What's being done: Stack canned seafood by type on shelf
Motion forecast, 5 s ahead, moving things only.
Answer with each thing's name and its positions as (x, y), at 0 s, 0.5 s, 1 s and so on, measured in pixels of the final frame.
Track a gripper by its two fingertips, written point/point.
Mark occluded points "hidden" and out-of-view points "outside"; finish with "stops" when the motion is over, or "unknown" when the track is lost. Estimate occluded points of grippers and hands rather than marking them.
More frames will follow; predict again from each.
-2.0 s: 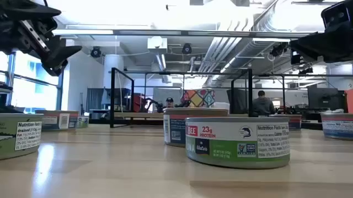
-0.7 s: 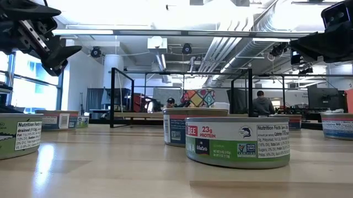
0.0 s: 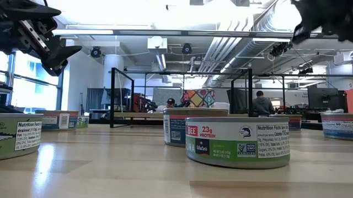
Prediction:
robot's left gripper: (80, 48)/(60, 16) (81, 46)/(61, 12) (81, 46)/(61, 12) (80, 47)/(61, 13) (87, 50)/(73, 22) (91, 55)/(88, 35) (91, 53)/(89, 33) (100, 77)/(102, 66) (102, 91)/(107, 80) (116, 102)/(122, 98) (138, 118)/(147, 120)
robot's right gripper: outside (263, 36)/(261, 40) (243, 78)/(241, 83) (235, 107)/(229, 108) (220, 126)/(214, 124) (210, 135)/(205, 133) (208, 135)/(204, 133) (206, 133)/(202, 132) (184, 128)/(182, 126) (168, 126)/(168, 125) (169, 130)/(168, 128)

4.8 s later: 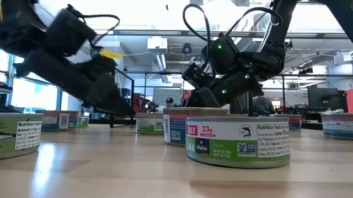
green and white tuna can: (158, 124) (166, 124) (163, 124) (179, 111) (195, 97) (197, 89) (190, 89) (198, 94) (208, 99) (212, 105) (213, 108)
robot's left gripper: (128, 117)/(137, 116) (145, 116)/(154, 116) (146, 103)/(154, 102) (138, 90)/(147, 91) stops
robot's right gripper: (166, 127)/(166, 125) (168, 130)/(168, 129) (169, 133)/(171, 131) (185, 104)/(192, 102) (193, 92)/(208, 93) (185, 86)/(202, 88) (181, 97)/(200, 98) (190, 93)/(210, 95) (199, 99)/(219, 101) (202, 110)/(221, 111) (202, 111)/(222, 112)

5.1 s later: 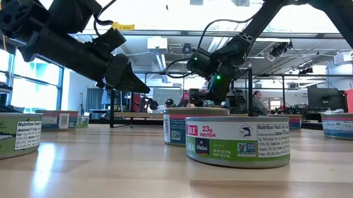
green and white tuna can: (213, 108) (213, 108) (213, 108) (213, 109) (215, 109) (216, 109) (216, 109) (210, 109) (205, 109) (198, 108) (192, 108)
black-framed wooden shelf: (181, 99) (181, 99) (181, 99) (182, 99) (184, 99) (185, 98) (185, 98) (178, 98) (172, 97) (167, 97) (166, 96)
robot's left gripper: (138, 90)/(149, 91) (138, 90)/(149, 91) (138, 91)/(148, 92) (139, 92)/(149, 93) (139, 92)/(149, 93) (140, 91)/(150, 91) (146, 86)/(154, 85) (176, 70)/(184, 65) (182, 84)/(189, 79) (183, 104)/(191, 98) (182, 106)/(190, 102)
robot's right gripper: (202, 111)/(222, 112) (200, 113)/(221, 114) (200, 115)/(220, 114) (201, 115)/(221, 113) (205, 115)/(225, 112) (208, 116)/(227, 112) (208, 118)/(227, 114) (207, 120)/(223, 114) (196, 119)/(211, 115) (190, 117)/(204, 114) (189, 116)/(204, 115)

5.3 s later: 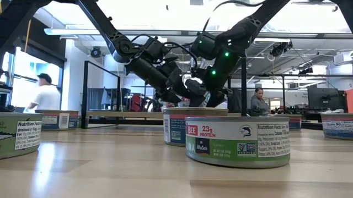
green and white tuna can: (191, 107) (188, 107) (181, 106) (184, 108) (188, 108) (187, 108) (185, 107) (195, 107) (205, 107) (208, 108) (211, 108)
robot's left gripper: (181, 107)/(189, 103) (180, 108)/(188, 105) (180, 108)/(188, 105) (182, 108)/(190, 106) (189, 105)/(197, 104) (181, 81)/(188, 79) (143, 54)/(150, 54) (130, 66)/(138, 66) (130, 70)/(138, 69) (131, 67)/(140, 67) (133, 62)/(140, 62)
robot's right gripper: (190, 113)/(205, 113) (187, 111)/(199, 111) (182, 105)/(191, 105) (178, 82)/(187, 85) (183, 41)/(192, 49) (189, 59)/(199, 61) (180, 89)/(186, 89) (192, 106)/(194, 105) (211, 104)/(213, 103) (211, 99)/(212, 98) (212, 47)/(215, 49)

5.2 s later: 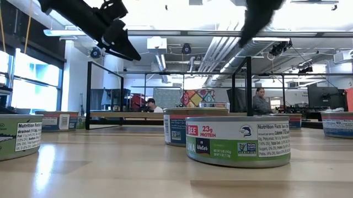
green and white tuna can: (212, 108) (212, 108) (208, 109) (206, 109) stops
green and white tuna can: (238, 141) (238, 141) (238, 141) (238, 141) (238, 141) (238, 141) (238, 141) (238, 141) (238, 141) (238, 141) (253, 134)
robot's left gripper: (134, 58)/(140, 58) (131, 58)/(138, 56) (119, 73)/(128, 75) (113, 83)/(120, 90) (116, 89)/(121, 97) (118, 88)/(124, 96) (127, 77)/(132, 82) (128, 68)/(132, 68) (125, 57)/(127, 48) (142, 78)/(145, 71) (168, 66)/(171, 57)
robot's right gripper: (247, 49)/(247, 52) (251, 91)/(253, 88) (242, 96)/(245, 93) (240, 97)/(243, 94) (240, 97)/(243, 95) (240, 97)/(243, 94) (241, 89)/(243, 86) (252, 66)/(256, 66) (260, 33)/(242, 57) (283, 103)/(243, 112) (308, 134)/(284, 125)

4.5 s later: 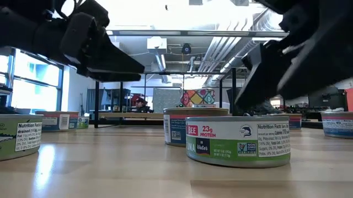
green and white tuna can: (238, 141) (253, 134) (257, 130) (248, 130) (240, 129) (216, 126) (209, 125) hidden (210, 125) hidden hidden
blue and pink seafood can: (196, 128) (195, 127) (195, 127) (195, 127) (197, 127) (180, 116) (192, 112) (200, 112) (201, 111) (210, 110) (210, 110)
robot's left gripper: (142, 78)/(145, 71) (168, 66)/(171, 57) (179, 75)/(182, 68) (184, 87)/(185, 81) (185, 115)/(187, 113) (173, 123)/(171, 128) (177, 101)/(174, 99) (190, 78)/(175, 80) (207, 87)/(177, 89) (217, 102)/(187, 105) (210, 67)/(185, 68)
robot's right gripper: (283, 103)/(243, 112) (308, 134)/(284, 125) (257, 130)/(251, 118) (290, 108)/(286, 105) (254, 139)/(254, 134) (219, 136)/(221, 130) (217, 134)/(218, 129) (218, 135)/(219, 130) (220, 136)/(220, 133) (220, 137)/(221, 134) (223, 134)/(225, 132)

